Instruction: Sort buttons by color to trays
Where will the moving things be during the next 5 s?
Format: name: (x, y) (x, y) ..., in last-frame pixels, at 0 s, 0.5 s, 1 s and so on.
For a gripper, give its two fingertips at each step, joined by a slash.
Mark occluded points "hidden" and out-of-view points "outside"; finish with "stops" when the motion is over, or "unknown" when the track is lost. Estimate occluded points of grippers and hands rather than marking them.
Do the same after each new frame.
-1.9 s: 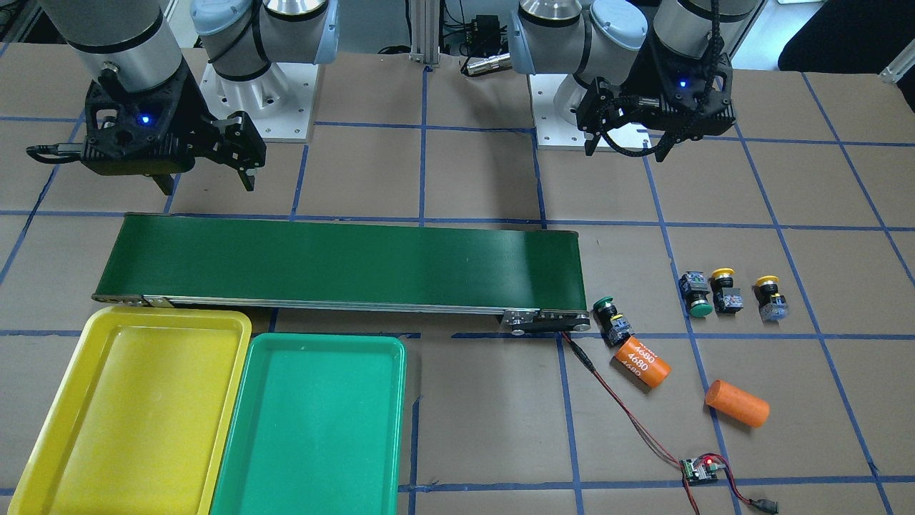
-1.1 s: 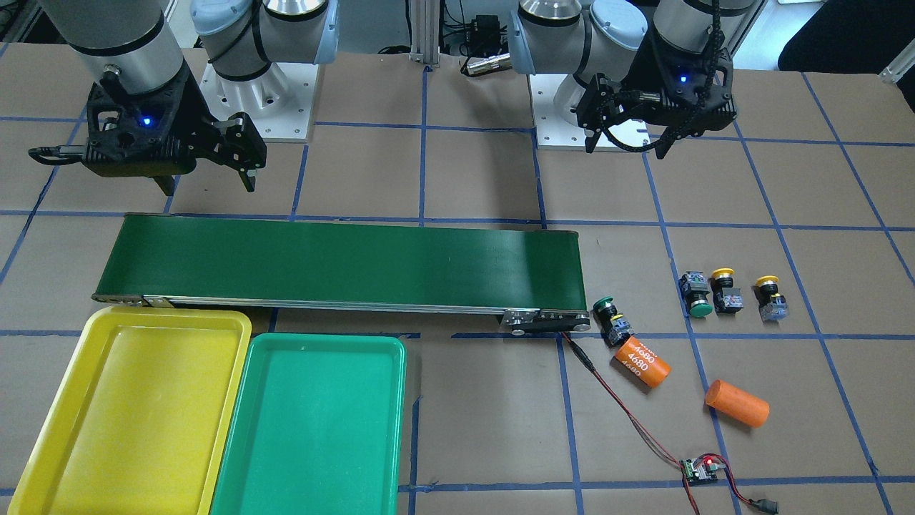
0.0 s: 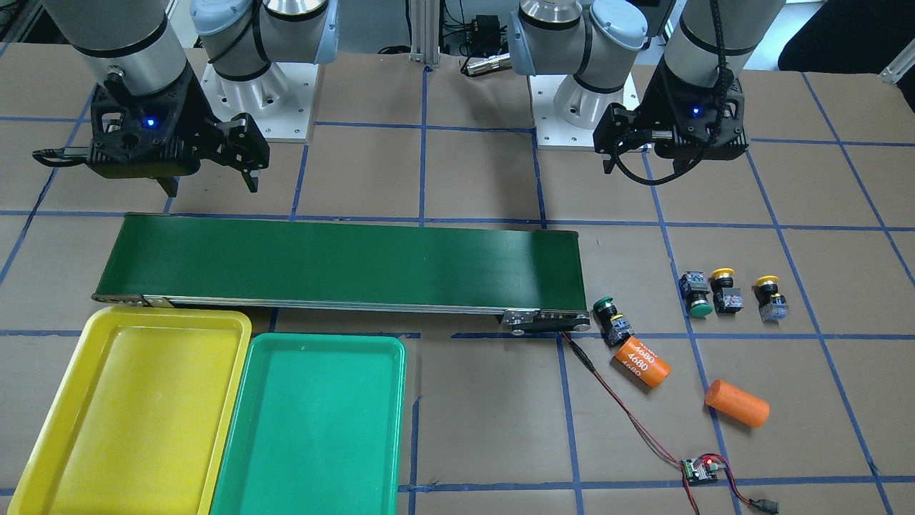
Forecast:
robot's left gripper: (671, 173)/(608, 171) (660, 173)/(597, 170) (666, 182)/(604, 179) (732, 235)/(670, 226) (769, 306)/(709, 291) (771, 369)/(713, 351) (768, 403)/(712, 382) (763, 412)/(708, 390) stops
robot's right gripper: (253, 188)/(180, 192) (254, 187)/(181, 192) (253, 186)/(180, 191) (243, 190)/(170, 193) (237, 208)/(165, 210) (238, 224)/(168, 226) (237, 227)/(167, 229) (230, 217)/(158, 214) (226, 215)/(156, 204) (227, 207)/(157, 196) (228, 207)/(158, 196)

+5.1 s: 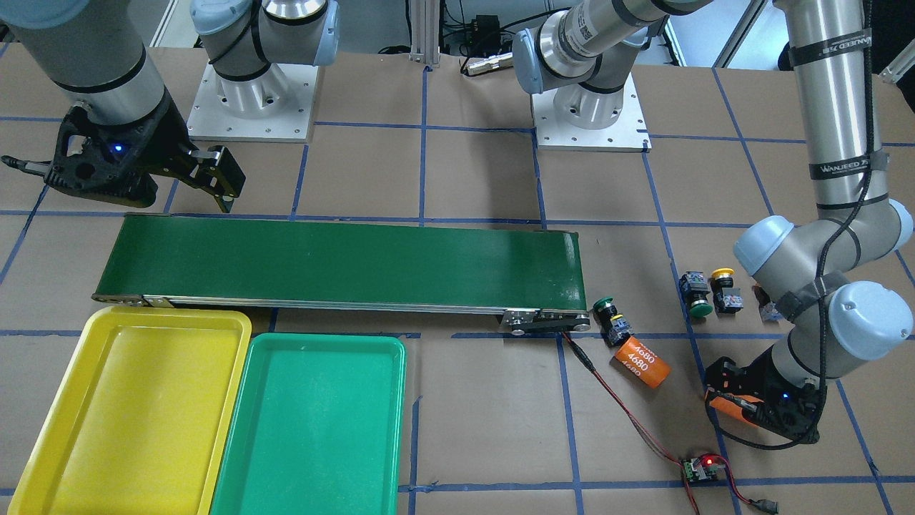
plain orange cylinder: (733, 406) (697, 362) (660, 318) (623, 296) (585, 282) (548, 268) (538, 268) (529, 269) (518, 269) (506, 269) (494, 268)
robot's left gripper: (758, 417)/(709, 396) (761, 389)/(709, 375) (701, 325)/(648, 322) (604, 288)/(554, 286) (580, 276)/(532, 273) (576, 276)/(528, 272) (571, 273)/(520, 268) (577, 276)/(523, 269) (664, 312)/(608, 298) (691, 343)/(640, 317) (680, 363)/(632, 337)
robot's right gripper: (227, 207)/(157, 195) (225, 207)/(155, 196) (221, 206)/(149, 195) (205, 201)/(130, 190) (221, 201)/(148, 193) (239, 203)/(167, 199) (239, 208)/(166, 209) (246, 208)/(174, 209) stops

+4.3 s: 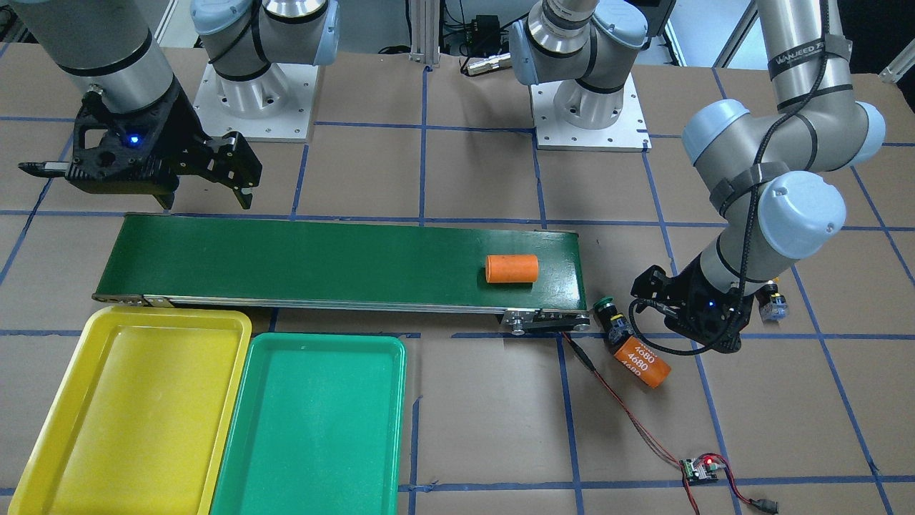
plain orange cylinder: (510, 269) (499, 268) (487, 268) (475, 267) (462, 267) (450, 267) (438, 266) (425, 266) (413, 263) (401, 261) (389, 260)
orange cylinder marked 4680: (642, 362) (642, 362) (642, 362) (642, 362) (639, 364) (643, 365) (647, 360) (650, 332) (606, 300) (561, 269) (546, 265)
robot's left gripper: (689, 332)/(637, 309) (686, 358)/(637, 331) (674, 369)/(627, 343) (667, 371)/(621, 344) (661, 371)/(617, 344) (658, 372)/(617, 347) (668, 371)/(624, 346) (670, 333)/(622, 320) (606, 279)/(558, 273) (574, 263)/(528, 257) (572, 265)/(526, 259)

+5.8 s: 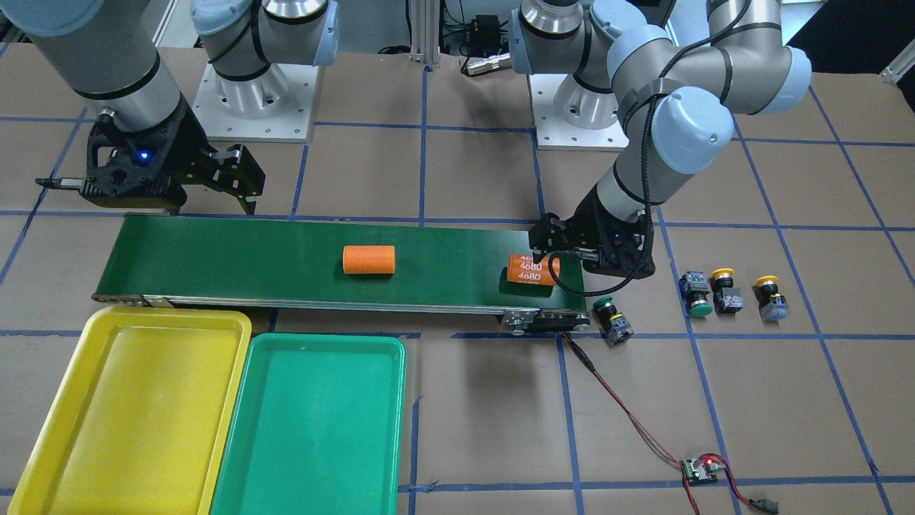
plain orange cylinder: (369, 259) (357, 259) (345, 259) (332, 258) (320, 257) (307, 257) (295, 257) (282, 257) (269, 256) (256, 255) (243, 255)
orange cylinder marked 4680: (532, 269) (521, 269) (509, 269) (498, 268) (486, 267) (473, 267) (460, 267) (448, 267) (436, 267) (423, 266) (411, 265)
green push button with yellow band: (612, 320) (612, 320) (612, 320) (612, 320) (618, 318) (625, 316) (633, 314) (611, 297) (585, 278) (561, 261) (557, 262)
robot's left gripper: (586, 267)/(536, 260) (638, 281)/(590, 280) (661, 298)/(616, 303) (659, 321)/(618, 335) (645, 325)/(606, 340) (632, 327)/(608, 336) (639, 330)/(624, 333) (645, 300)/(627, 301) (591, 284)/(572, 281) (574, 278)/(556, 274) (570, 278)/(552, 274)

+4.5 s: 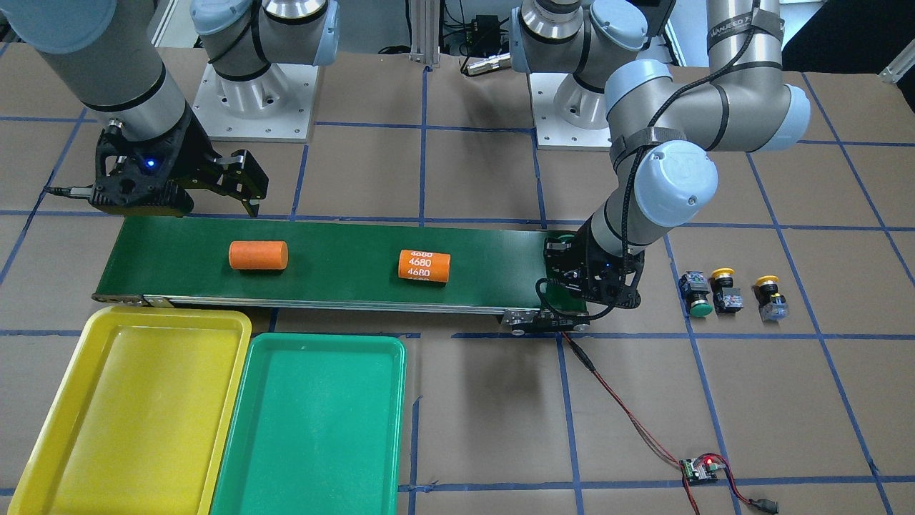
plain orange cylinder: (257, 255) (244, 255) (232, 255) (219, 254) (206, 253) (194, 252) (180, 252) (166, 252) (153, 251) (142, 250) (128, 252)
orange cylinder marked 4680: (425, 266) (412, 265) (399, 265) (386, 264) (374, 264) (361, 263) (348, 263) (335, 262) (323, 262) (311, 261) (299, 260)
green push button with yellow band: (562, 260) (557, 262) (553, 264) (544, 265) (533, 266) (522, 267) (510, 267) (498, 267) (485, 267) (473, 267) (462, 266)
robot's left gripper: (574, 278)/(556, 274) (570, 277)/(552, 274) (568, 281)/(550, 277) (581, 280)/(538, 272) (644, 278)/(588, 272) (717, 282)/(664, 279) (719, 293)/(671, 287) (710, 297)/(664, 289) (705, 300)/(663, 290) (692, 300)/(672, 295) (702, 301)/(685, 297)
robot's right gripper: (254, 212)/(187, 212) (254, 212)/(187, 212) (254, 211)/(187, 211) (254, 211)/(187, 211) (256, 210)/(189, 211) (262, 216)/(195, 221) (279, 226)/(215, 232) (291, 227)/(230, 231) (303, 228)/(243, 232) (306, 229)/(247, 232) (312, 237)/(255, 240)

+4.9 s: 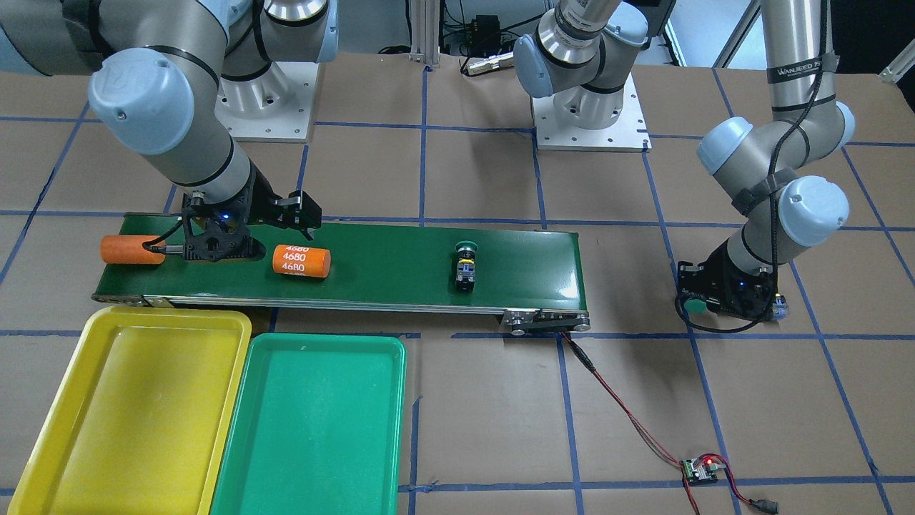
plain orange cylinder: (133, 249) (115, 262) (97, 275) (80, 288) (62, 301) (54, 306) stops
orange cylinder marked 4680: (302, 260) (290, 260) (278, 260) (267, 260) (254, 259) (242, 259) (231, 259) (219, 258) (207, 257) (196, 256) (184, 256)
green push button with yellow band: (465, 266) (453, 266) (441, 265) (430, 265) (417, 265) (406, 264) (395, 263) (383, 263) (372, 263) (360, 262) (348, 262)
green push button: (693, 289) (660, 286) (626, 282) (592, 279) (573, 278) (562, 278) (556, 276) (549, 274) (539, 272) (528, 270) (515, 270)
robot's left gripper: (697, 300)/(681, 297) (705, 301)/(687, 298) (661, 295)/(642, 293) (606, 290)/(587, 288) (588, 285)/(569, 283) (578, 283)/(560, 281) (567, 283)/(550, 280) (577, 286)/(540, 279) (643, 291)/(588, 285) (744, 293)/(692, 290) (756, 296)/(708, 293)
robot's right gripper: (310, 234)/(252, 238) (322, 241)/(265, 245) (325, 244)/(268, 248) (322, 246)/(265, 250) (316, 246)/(258, 250) (308, 247)/(250, 250) (290, 247)/(231, 249) (268, 249)/(209, 251) (256, 244)/(197, 245) (250, 242)/(192, 243) (241, 243)/(182, 244)

